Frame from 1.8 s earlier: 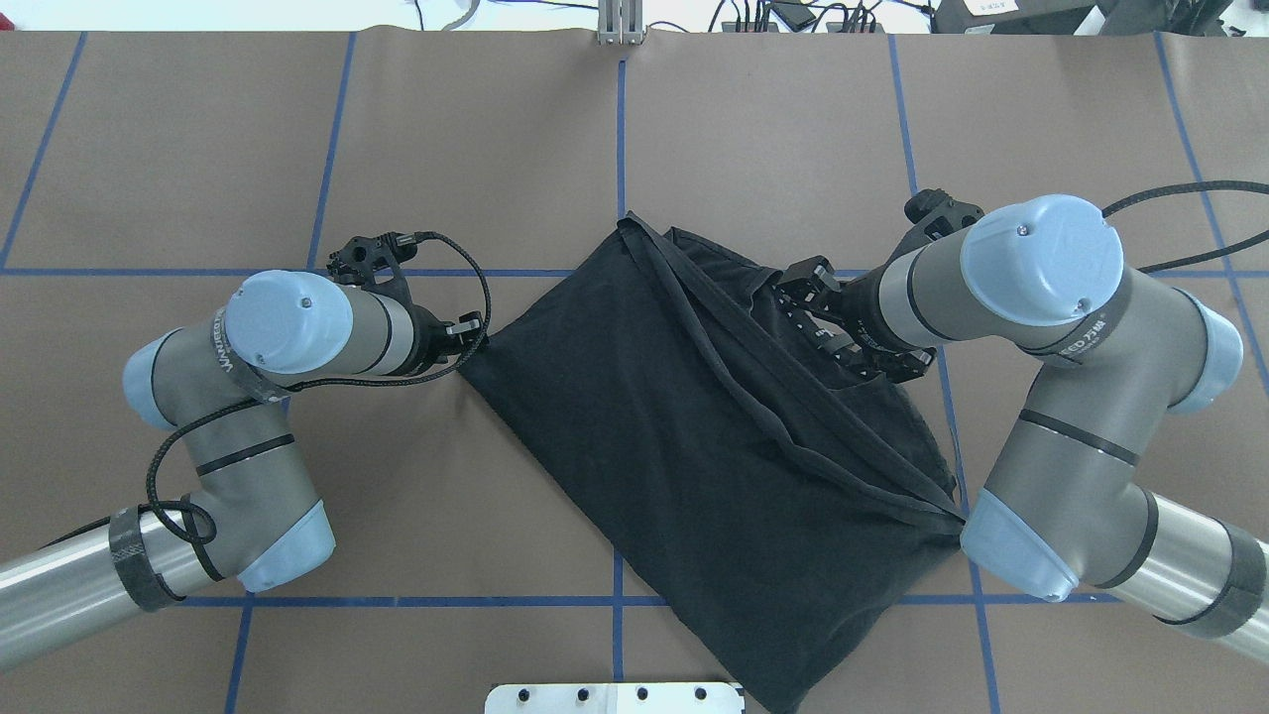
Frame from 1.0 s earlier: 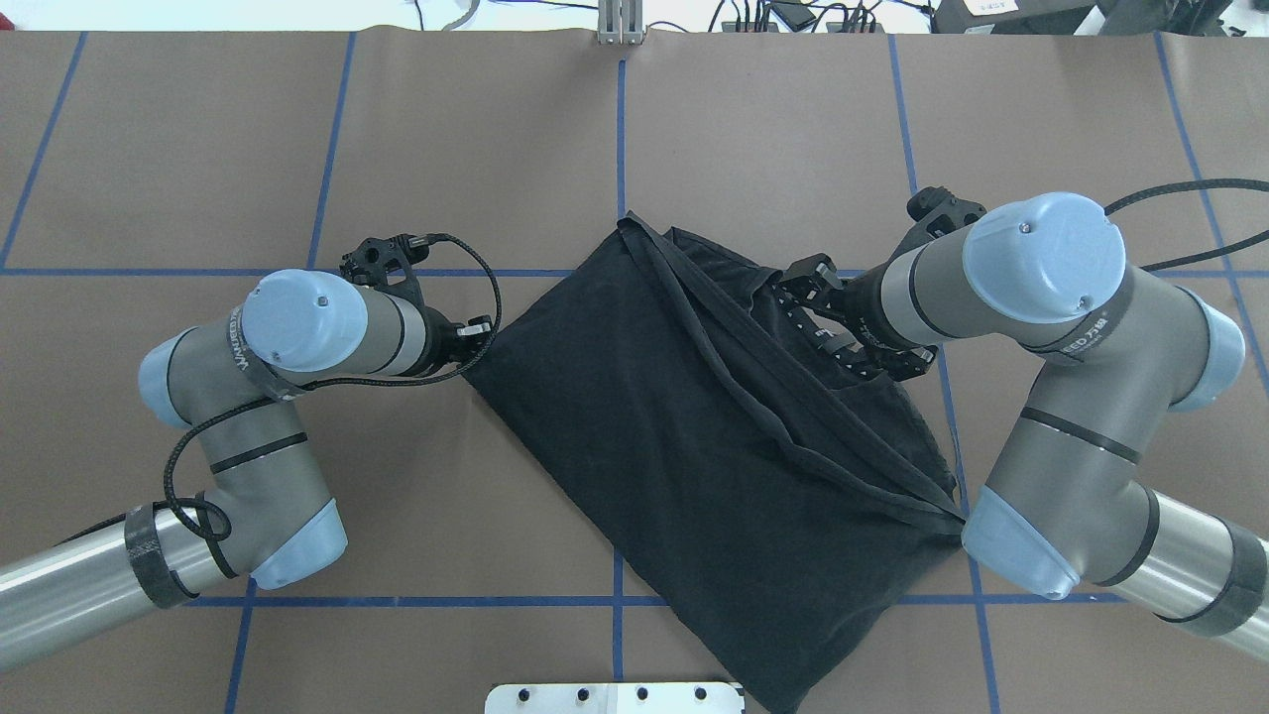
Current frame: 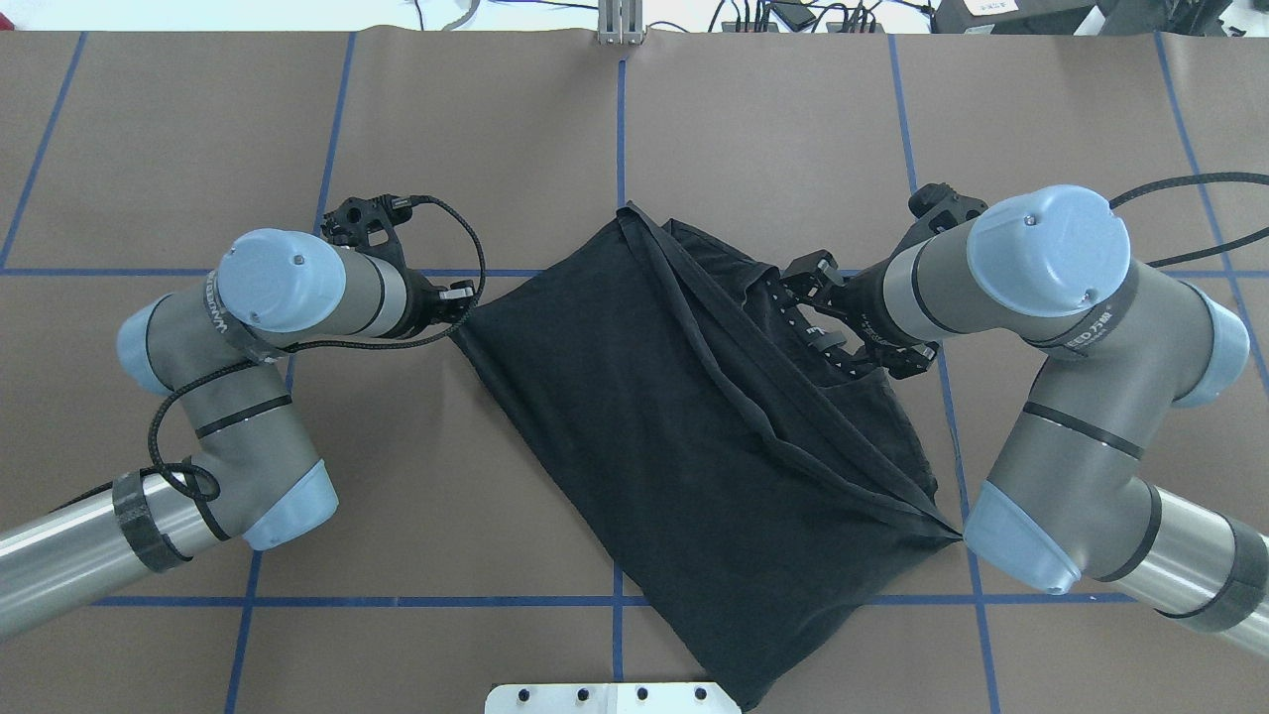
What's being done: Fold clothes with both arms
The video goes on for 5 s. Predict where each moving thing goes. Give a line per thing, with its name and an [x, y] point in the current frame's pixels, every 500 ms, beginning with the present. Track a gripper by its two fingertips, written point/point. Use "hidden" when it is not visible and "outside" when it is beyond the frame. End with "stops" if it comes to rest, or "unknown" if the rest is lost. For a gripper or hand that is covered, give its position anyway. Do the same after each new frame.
black t-shirt: [706, 436] [681, 397] [656, 354] [652, 341] [650, 337] [650, 337] [650, 337] [650, 337] [650, 337] [653, 340] [658, 345]
robot's left gripper: [458, 314]/[458, 314] [484, 221]/[485, 220] [513, 138]/[513, 138] [526, 117]/[532, 116] [516, 95]/[568, 83] [486, 127]/[552, 110] [485, 132]/[551, 114] [487, 136]/[553, 117] [487, 138]/[553, 119] [485, 142]/[550, 122] [492, 205]/[554, 173]
robot's right gripper: [791, 304]/[853, 355] [792, 304]/[854, 355] [793, 305]/[856, 356] [796, 302]/[858, 353] [779, 313]/[841, 361] [744, 380]/[799, 435] [735, 457]/[783, 516] [745, 460]/[790, 518] [751, 457]/[793, 511] [765, 468]/[773, 478] [783, 474]/[785, 476]

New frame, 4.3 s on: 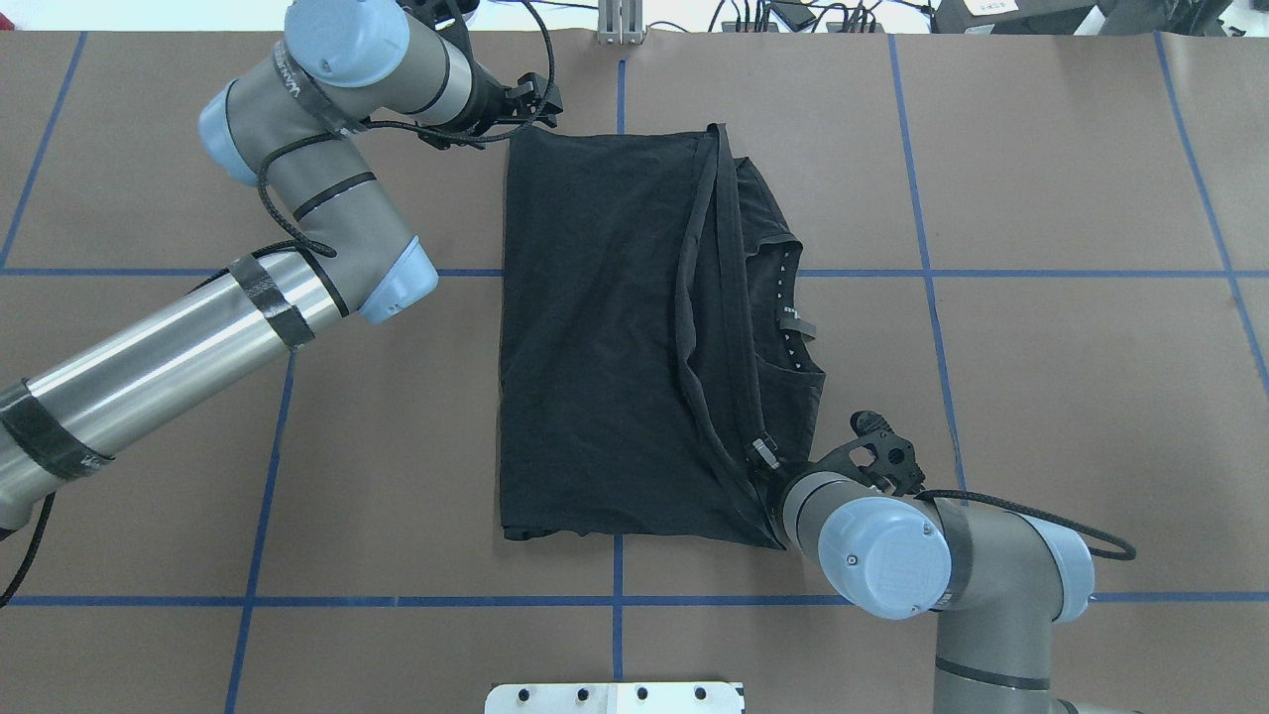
black t-shirt: [650, 337] [656, 343] [661, 349] [666, 355] [666, 355] [666, 355] [670, 363] [683, 371] [684, 330] [678, 308] [672, 289]
robot's left gripper: [486, 141]/[551, 121] [484, 152]/[548, 128] [484, 334]/[542, 294] [495, 511]/[544, 470] [512, 566]/[558, 527] [525, 557]/[556, 531] [545, 533]/[547, 531] [555, 515]/[557, 513] [557, 358]/[559, 356] [544, 255]/[546, 254] [539, 157]/[542, 154]
robot's right gripper: [758, 460]/[782, 493] [772, 471]/[774, 474] [793, 478]/[795, 481] [794, 481]/[796, 484] [793, 481]/[795, 484] [793, 481]/[795, 484] [794, 482]/[796, 484] [835, 509]/[838, 512] [816, 386]/[818, 389] [792, 286]/[794, 289] [768, 215]/[771, 219]

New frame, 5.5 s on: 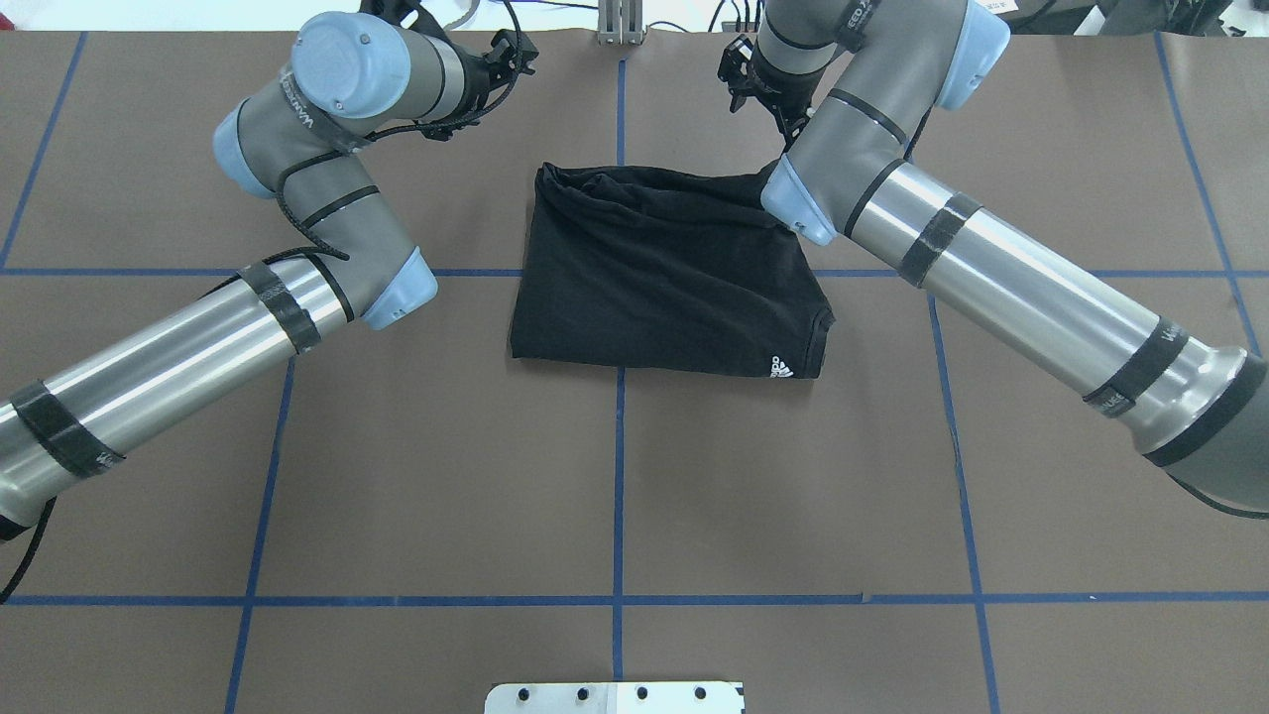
robot's left gripper: [481, 115]/[528, 72] [473, 122]/[529, 79] [328, 155]/[400, 149] [95, 125]/[169, 156] outside outside outside outside outside outside outside
robot's right gripper: [739, 115]/[782, 156] [756, 122]/[812, 169] [903, 144]/[971, 178] [1105, 174]/[1182, 189] outside outside outside outside outside outside outside

